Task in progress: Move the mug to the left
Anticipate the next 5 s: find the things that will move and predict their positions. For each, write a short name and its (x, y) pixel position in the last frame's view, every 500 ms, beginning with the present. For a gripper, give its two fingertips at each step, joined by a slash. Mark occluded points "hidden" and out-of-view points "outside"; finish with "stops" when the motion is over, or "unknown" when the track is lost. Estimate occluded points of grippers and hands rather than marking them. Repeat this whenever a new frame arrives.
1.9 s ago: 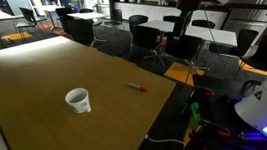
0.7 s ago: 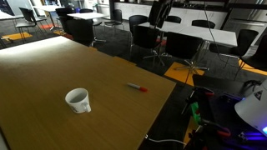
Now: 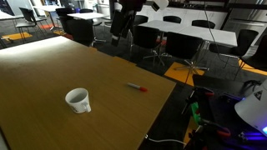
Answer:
gripper: (123, 37)/(114, 44) (109, 53)/(110, 64) (105, 60)/(109, 73) (98, 60)/(106, 74) (85, 70)/(99, 83) (79, 84)/(96, 95) (86, 84)/(105, 89) (86, 85)/(106, 89) (83, 88)/(102, 92) (78, 89)/(97, 92) (78, 95)/(97, 97)

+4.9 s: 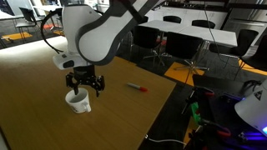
white mug: (78, 100) (78, 100) (78, 100) (78, 100) (78, 100) (78, 101) (77, 101) (79, 104) (83, 107) (90, 111) (103, 112)
gripper: (77, 93)/(97, 95) (81, 98)/(100, 99) (81, 98)/(98, 99) (83, 101)/(93, 101) (85, 101)/(89, 101) (86, 101)/(88, 101) (86, 101)/(88, 102) (88, 104)/(90, 104) (91, 107)/(93, 107) (98, 112)/(100, 112) (112, 113)/(114, 114)

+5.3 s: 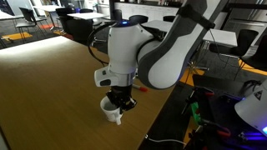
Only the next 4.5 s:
white mug: (111, 109) (116, 104) (115, 102) (114, 105) (115, 106) (115, 108) stops
gripper: (119, 111)/(121, 112) (123, 106)/(124, 107) (121, 104)/(123, 105) (120, 108)/(122, 109) (121, 112)/(123, 113) (116, 110)/(124, 116) (118, 108)/(129, 115) (119, 96)/(133, 106) (126, 77)/(141, 92) (134, 69)/(149, 84)

